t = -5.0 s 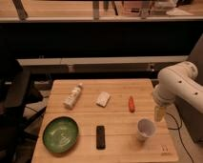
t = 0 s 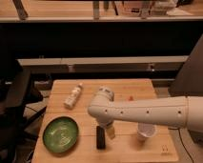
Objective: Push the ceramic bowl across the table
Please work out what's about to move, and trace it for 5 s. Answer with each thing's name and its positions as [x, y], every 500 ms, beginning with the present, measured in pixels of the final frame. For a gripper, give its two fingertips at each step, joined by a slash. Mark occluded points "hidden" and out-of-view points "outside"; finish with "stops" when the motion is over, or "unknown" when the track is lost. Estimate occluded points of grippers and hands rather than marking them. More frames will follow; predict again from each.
robot's right gripper: [111, 136]/[98, 116] [111, 136]/[97, 117] [111, 137]/[97, 118] [110, 137]/[96, 119] [110, 138]/[95, 120] [110, 138]/[95, 120] [109, 138]/[94, 121] [109, 138]/[93, 121] [109, 138]/[92, 121] [108, 138]/[91, 122] [107, 138]/[90, 122]

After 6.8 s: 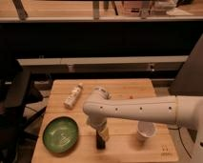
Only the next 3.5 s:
green ceramic bowl: [61, 135] [61, 135] [61, 135] [61, 135] [61, 135] [59, 135] [55, 136] [51, 137]
robot's right gripper: [105, 139]/[87, 124] [104, 138]/[87, 125] [97, 132]/[91, 127] [94, 127]/[93, 126] [87, 129]/[86, 129] [81, 133]/[80, 132] [76, 132]/[75, 131] [72, 131]/[71, 131]

